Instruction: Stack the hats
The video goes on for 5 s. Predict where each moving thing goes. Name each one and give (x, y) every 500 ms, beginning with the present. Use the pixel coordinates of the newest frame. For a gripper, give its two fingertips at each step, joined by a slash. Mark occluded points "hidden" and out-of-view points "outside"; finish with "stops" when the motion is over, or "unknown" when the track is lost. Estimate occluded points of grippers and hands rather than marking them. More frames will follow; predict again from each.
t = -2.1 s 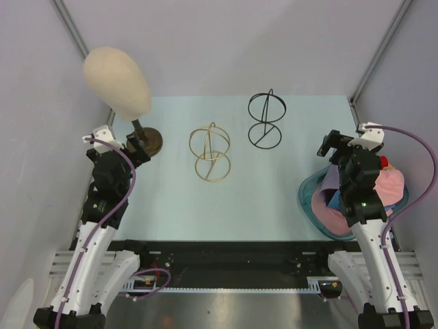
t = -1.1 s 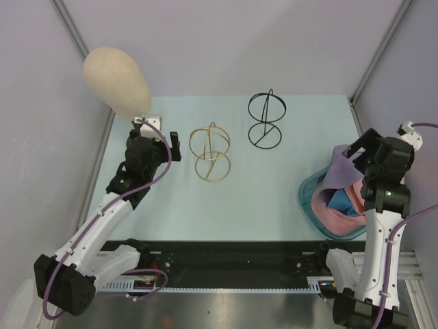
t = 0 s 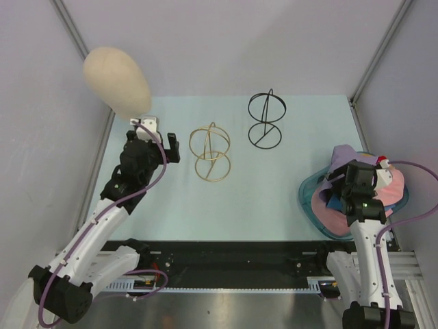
purple bucket hat: (344, 175) (344, 172) (343, 160) (341, 140) (356, 134) (357, 136) (351, 132) (349, 129) (342, 124) (311, 116) (235, 103)
red bucket hat: (370, 169) (367, 169) (355, 170) (343, 165) (342, 173) (339, 176) (336, 176) stops
robot's left gripper: (152, 141)/(178, 142) (152, 138)/(177, 139) (152, 138)/(177, 139) (148, 137)/(174, 137) (151, 138)/(177, 138) (156, 139)/(181, 139) (155, 139)/(180, 139) (153, 139)/(179, 139) (153, 139)/(179, 139) (152, 141)/(177, 140) (142, 147)/(167, 145)
robot's right gripper: (331, 174)/(343, 192) (338, 174)/(343, 182) (347, 154)/(347, 154) (355, 126)/(355, 126) (376, 130)/(376, 130) (382, 145)/(382, 145) (374, 124)/(374, 124) (370, 107)/(370, 107) (361, 96)/(361, 96) (322, 83)/(322, 83) (235, 67)/(235, 67)

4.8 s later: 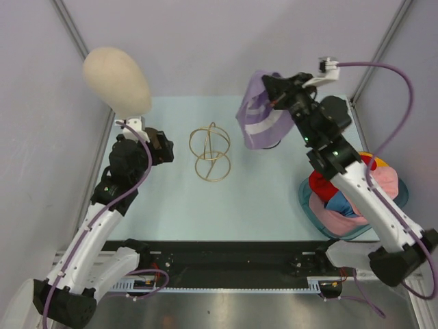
purple bucket hat: (264, 112) (195, 89) (192, 122) (207, 139) (215, 143) (219, 145) (221, 145) (221, 147) stops
robot's left gripper: (147, 144)/(172, 142) (134, 154)/(159, 150) (131, 159)/(157, 155) (135, 159)/(160, 155) (137, 153)/(163, 150) (140, 152)/(165, 149) (167, 144)/(190, 145) (181, 139)/(202, 139) (182, 128)/(203, 127) (171, 127)/(195, 127) (171, 129)/(195, 131)
robot's right gripper: (266, 75)/(266, 75) (192, 55)/(192, 55) (193, 100)/(193, 100) (232, 129)/(232, 129) (242, 145)/(242, 145) (248, 143)/(248, 143) (249, 140)/(249, 140) (251, 152)/(251, 152) (248, 148)/(261, 155) (322, 129)/(338, 140) (353, 159)/(366, 172)

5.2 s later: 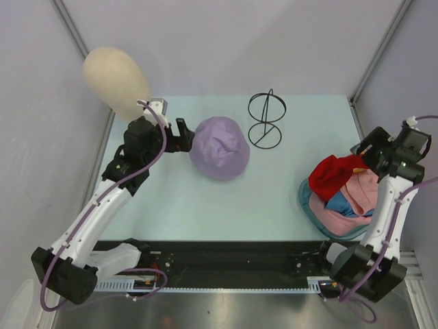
red bucket hat: (335, 175) (335, 175) (334, 175) (329, 175) (304, 127) (254, 117) (262, 106) (265, 115) (272, 106) (270, 110) (267, 110)
robot's left gripper: (170, 131)/(194, 133) (167, 140)/(191, 142) (168, 139)/(192, 142) (169, 142)/(192, 144) (166, 137)/(190, 139) (159, 136)/(184, 137) (155, 137)/(181, 138) stops
robot's right gripper: (353, 149)/(368, 163) (368, 146)/(384, 157) (358, 150)/(371, 161) (356, 154)/(356, 154) (311, 103)/(311, 103) (248, 81)/(248, 81) (273, 69)/(273, 69) (283, 91)/(283, 91) (291, 89)/(291, 89) (293, 95)/(293, 95) (293, 108)/(293, 108)

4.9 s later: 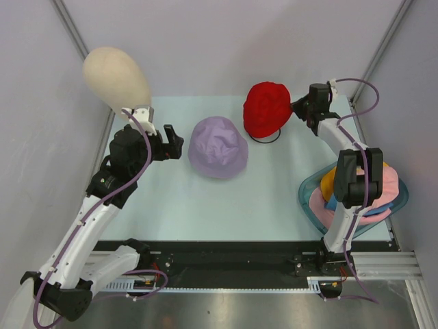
light pink bucket hat: (369, 190) (369, 190) (369, 190) (369, 190) (369, 190) (369, 190) (369, 190) (370, 188) (370, 187) (370, 186) (356, 172)
robot's left gripper: (157, 138)/(182, 139) (157, 138)/(182, 139) (157, 139)/(182, 139) (159, 138)/(184, 138) (169, 145)/(192, 147) (170, 152)/(193, 154) stops
robot's right gripper: (293, 106)/(293, 106) (295, 117)/(295, 117) (289, 120)/(294, 125) (337, 103)/(350, 118) (354, 166)/(370, 178) (340, 176)/(357, 180) (347, 181)/(359, 183) (357, 179)/(357, 179) (358, 177)/(359, 177) (352, 176)/(361, 176) (354, 176)/(360, 176)

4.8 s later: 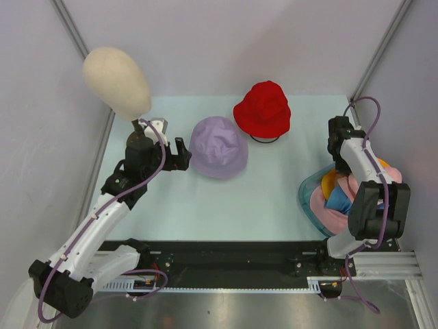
light pink bucket hat: (369, 186) (338, 152) (308, 118) (272, 112) (243, 105) (224, 111) (217, 129) (216, 137) (216, 140) (215, 141) (213, 146)
robot's left gripper: (167, 151)/(190, 153) (167, 151)/(190, 153) (171, 138)/(194, 141) (183, 126)/(204, 129) (176, 130)/(197, 130) (160, 134)/(181, 129) (173, 153)/(188, 142) (182, 158)/(190, 148) (189, 153)/(190, 151) (186, 153)/(186, 153) (185, 159)/(185, 159)
robot's right gripper: (351, 175)/(362, 176) (362, 163)/(362, 163) (342, 96)/(342, 96) (282, 93)/(282, 93) (247, 89)/(247, 89) (208, 119)/(208, 119) (196, 148)/(196, 148) (196, 157)/(196, 157) (193, 159)/(194, 158) (192, 176)/(207, 161) (237, 114)/(252, 113)

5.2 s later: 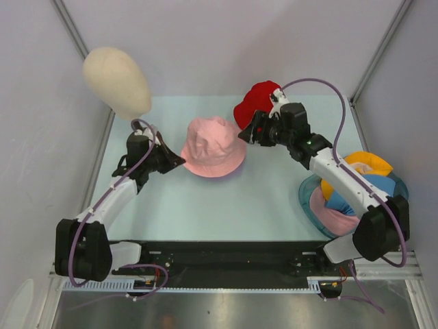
blue bucket hat: (361, 195) (361, 195) (361, 195) (361, 195) (361, 195) (361, 195) (361, 195) (361, 195) (360, 195) (349, 187) (339, 168)
yellow bucket hat: (355, 175) (355, 175) (355, 175) (355, 175) (355, 175) (355, 175) (355, 175) (355, 175) (355, 175) (351, 172) (329, 172)
dusty pink bucket hat: (346, 209) (346, 209) (346, 209) (346, 209) (346, 209) (346, 209) (346, 209) (346, 209) (346, 209) (341, 206) (337, 204)
teal plastic basket: (353, 196) (353, 196) (353, 196) (353, 196) (353, 196) (353, 196) (353, 196) (353, 196) (353, 196) (348, 194) (344, 193)
robot's left gripper: (184, 161)/(184, 161) (183, 163)/(183, 163) (183, 162)/(183, 162) (183, 162)/(183, 162) (186, 164)/(186, 164) (181, 156)/(186, 154) (158, 154)/(177, 145) (150, 166)/(171, 157) (152, 165)/(173, 158) (151, 161)/(174, 157) (177, 133)/(199, 135)
robot's right gripper: (239, 135)/(252, 137) (239, 148)/(249, 151) (236, 153)/(244, 156) (240, 158)/(240, 158) (240, 161)/(240, 161) (252, 155)/(262, 158) (307, 129)/(320, 136) (345, 172)/(360, 181) (334, 186)/(346, 190) (329, 186)/(329, 186) (331, 128)/(331, 128)

